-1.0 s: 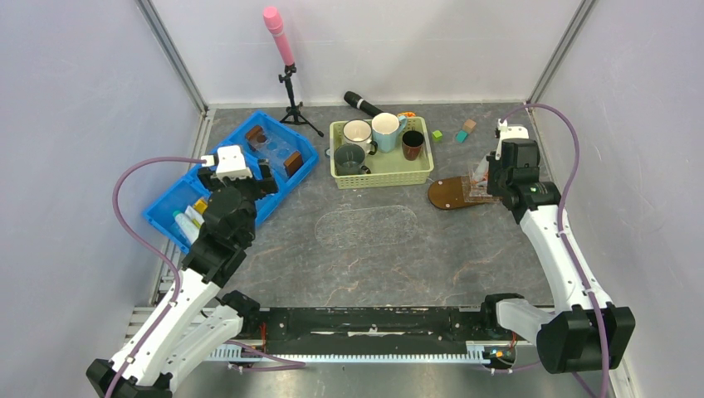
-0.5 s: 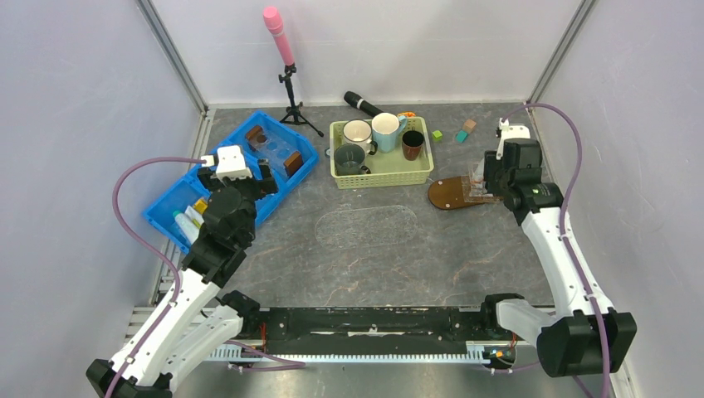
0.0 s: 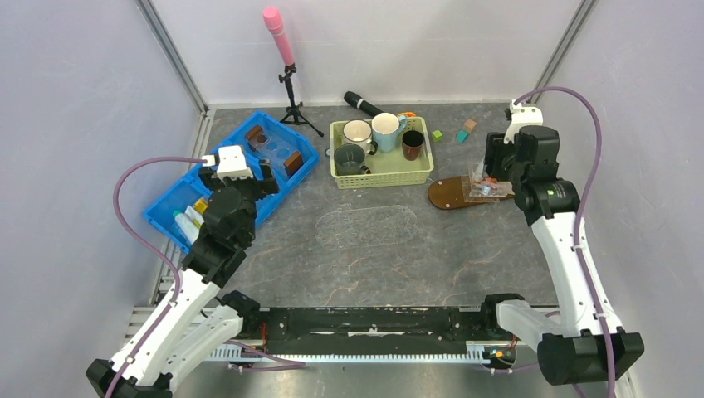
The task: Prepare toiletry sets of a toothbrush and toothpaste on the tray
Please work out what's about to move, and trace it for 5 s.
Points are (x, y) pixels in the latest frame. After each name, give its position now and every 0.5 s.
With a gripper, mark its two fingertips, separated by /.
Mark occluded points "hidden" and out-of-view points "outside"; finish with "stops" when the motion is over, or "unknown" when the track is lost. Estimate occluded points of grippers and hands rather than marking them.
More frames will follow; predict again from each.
dark brown cup: (412, 144) (412, 144) (412, 144) (412, 144) hidden hidden hidden hidden (438, 175) (439, 180) (441, 186)
robot's left gripper: (228, 166)/(266, 161) (238, 167)/(275, 164) (242, 169)/(278, 167) (244, 171)/(280, 169) (246, 171)/(281, 170) (247, 171)/(282, 170) (244, 170)/(280, 168) (254, 167)/(289, 167) stops
robot's right gripper: (485, 159)/(507, 159) (427, 154)/(447, 148) (399, 147)/(416, 140) (407, 147)/(419, 138) (409, 150)/(417, 140) (408, 152)/(408, 152) (413, 141)/(413, 141) (406, 145)/(406, 145) (431, 167)/(431, 167) (431, 177)/(431, 177) (435, 179)/(435, 179)

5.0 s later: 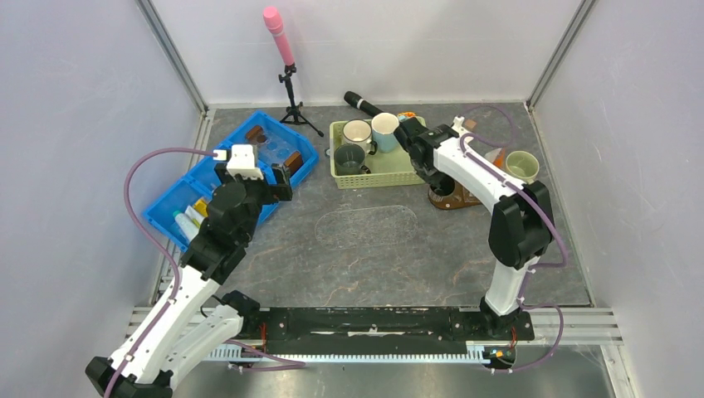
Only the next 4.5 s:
dark brown cup: (441, 187) (454, 185) stops
robot's left gripper: (252, 168)/(287, 168) (251, 168)/(287, 168) (252, 168)/(287, 168) (252, 168)/(287, 168) (252, 168)/(287, 168) (252, 168)/(287, 168) (249, 168)/(284, 168) (216, 168)/(255, 164) (175, 190)/(216, 182) (168, 201)/(209, 191)
robot's right gripper: (436, 180)/(436, 180) (449, 176)/(449, 176) (450, 178)/(451, 179) (446, 173)/(450, 177) (442, 169)/(447, 175) (441, 161)/(451, 173) (443, 140)/(460, 156) (502, 149)/(540, 164) (528, 174)/(571, 187) (539, 180)/(581, 197)

